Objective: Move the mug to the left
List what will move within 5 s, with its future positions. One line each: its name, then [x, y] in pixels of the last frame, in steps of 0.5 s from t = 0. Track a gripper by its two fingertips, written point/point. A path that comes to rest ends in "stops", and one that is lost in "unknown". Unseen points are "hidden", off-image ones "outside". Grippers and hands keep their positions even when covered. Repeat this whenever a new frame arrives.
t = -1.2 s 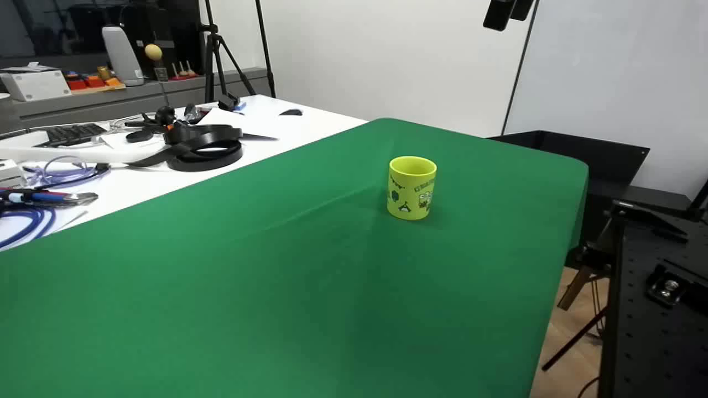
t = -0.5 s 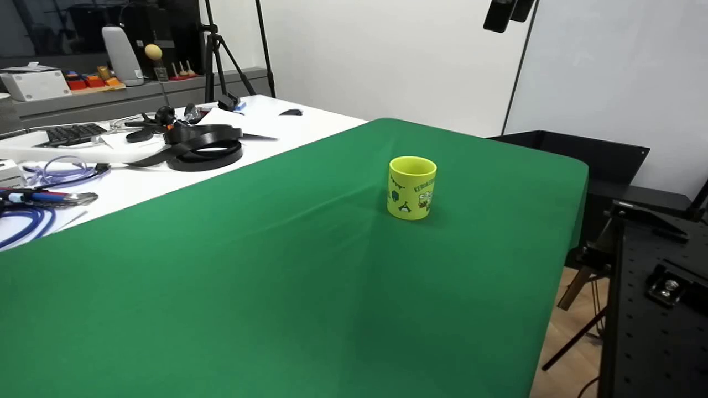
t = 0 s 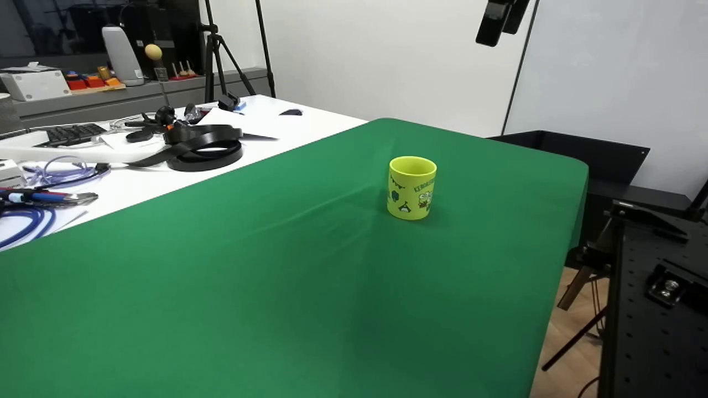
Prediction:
yellow-green printed mug: [412, 188] [412, 188] [412, 188] [412, 188] [412, 188] [408, 185] [404, 182] [396, 182] [376, 190] [358, 198] [360, 209]
black robot gripper: [486, 43]/[509, 31] [460, 95]/[480, 78] [436, 143]/[454, 121] [428, 160]/[443, 137] [420, 177]/[431, 153] [412, 180]/[420, 162] [403, 182]/[408, 172] [394, 186]/[395, 180] [381, 192]/[380, 187] [370, 199]/[367, 194] [385, 206]/[371, 200]

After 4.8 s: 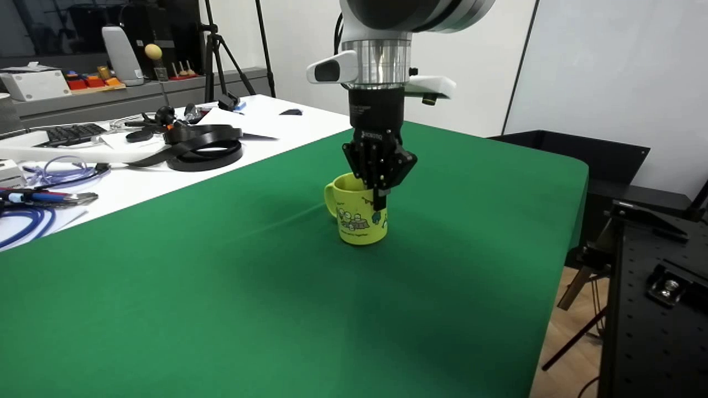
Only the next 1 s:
black robot gripper: [379, 208]/[374, 203] [392, 202]/[367, 193] [399, 161]/[361, 145]

